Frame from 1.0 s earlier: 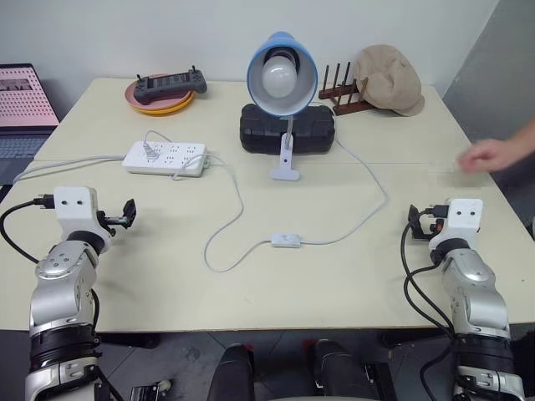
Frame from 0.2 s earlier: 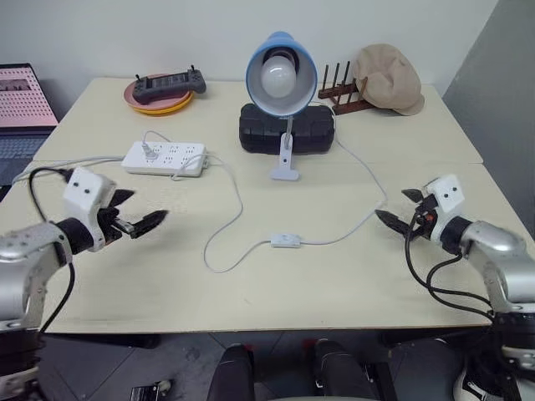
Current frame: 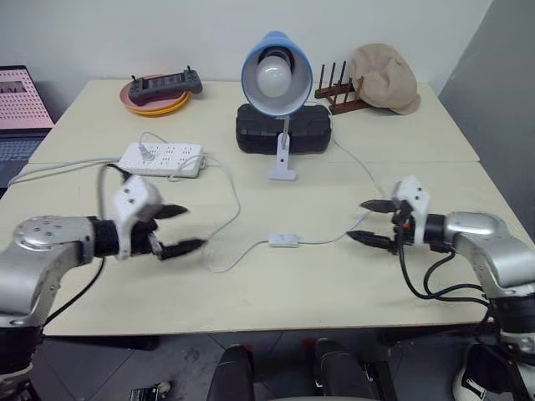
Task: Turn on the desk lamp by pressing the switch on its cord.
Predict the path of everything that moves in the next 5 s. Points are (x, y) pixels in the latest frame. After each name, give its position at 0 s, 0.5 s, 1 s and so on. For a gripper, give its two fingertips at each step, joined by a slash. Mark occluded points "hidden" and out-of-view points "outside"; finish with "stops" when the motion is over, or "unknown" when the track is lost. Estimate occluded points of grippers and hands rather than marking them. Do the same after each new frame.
white inline cord switch: (283, 241) (281, 241) (282, 241) (283, 228) (285, 212) (288, 195) (286, 197) (284, 200) stops
left gripper: (207, 241)/(189, 210) (228, 265)/(220, 226) (230, 270)/(221, 232) (235, 243)/(223, 213) (242, 209)/(225, 190) (277, 205)/(270, 205) (286, 197)/(280, 204) stops
right gripper: (346, 233)/(359, 205) (308, 248)/(315, 216) (288, 254)/(298, 225) (289, 237)/(296, 217) (293, 220)/(298, 208) (294, 206)/(301, 192) (292, 208)/(298, 194) (290, 211)/(296, 196) stops

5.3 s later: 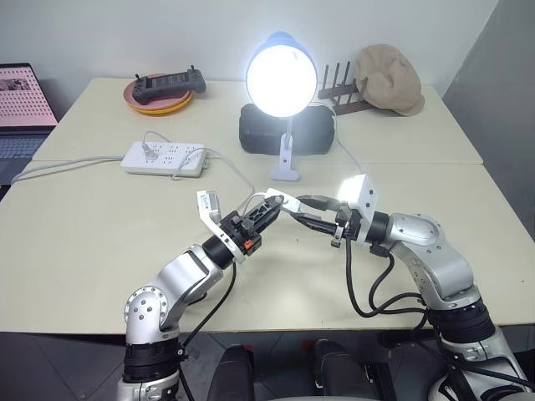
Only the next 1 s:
white inline cord switch: (283, 200) (285, 202) (295, 198)
left gripper: (283, 197)/(280, 205) (285, 200)/(280, 207) (278, 227)/(269, 228)

